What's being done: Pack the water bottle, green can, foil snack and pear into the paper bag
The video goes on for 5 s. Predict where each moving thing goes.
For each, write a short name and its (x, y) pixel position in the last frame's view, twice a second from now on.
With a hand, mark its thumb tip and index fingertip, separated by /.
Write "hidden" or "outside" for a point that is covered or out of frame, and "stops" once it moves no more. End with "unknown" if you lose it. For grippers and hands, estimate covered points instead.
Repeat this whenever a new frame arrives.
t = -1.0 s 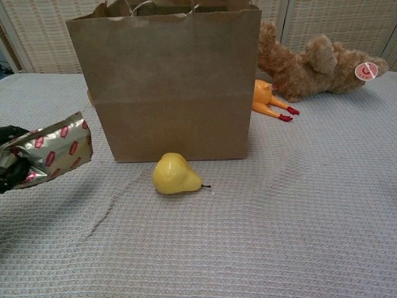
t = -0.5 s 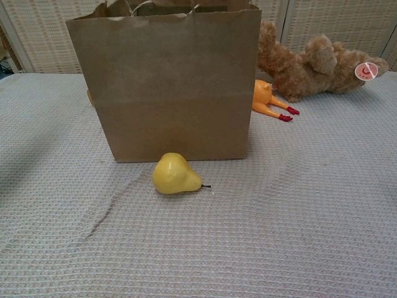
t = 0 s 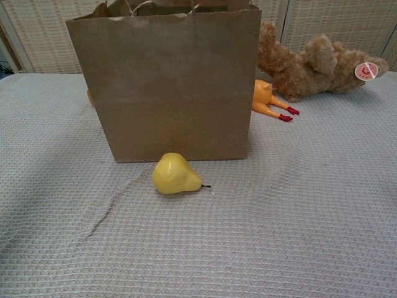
left robot hand: outside outside (158, 24)/(177, 0) (151, 3)/(180, 0) outside outside (82, 207)/(133, 139) (122, 204)/(174, 147) (153, 200)/(203, 156) (168, 201)/(214, 159) (172, 194)/(215, 156)

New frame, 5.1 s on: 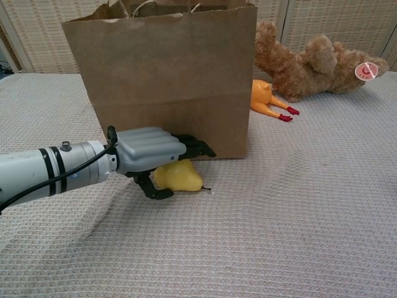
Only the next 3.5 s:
yellow pear: (177, 174) (158, 172) (79, 117) (0, 55) hidden hidden (176, 2) hidden
left robot hand: (172, 193)/(215, 155) (156, 191)/(183, 169) (118, 167)/(145, 144) outside outside outside (184, 16)/(202, 0) (164, 0)/(198, 0)

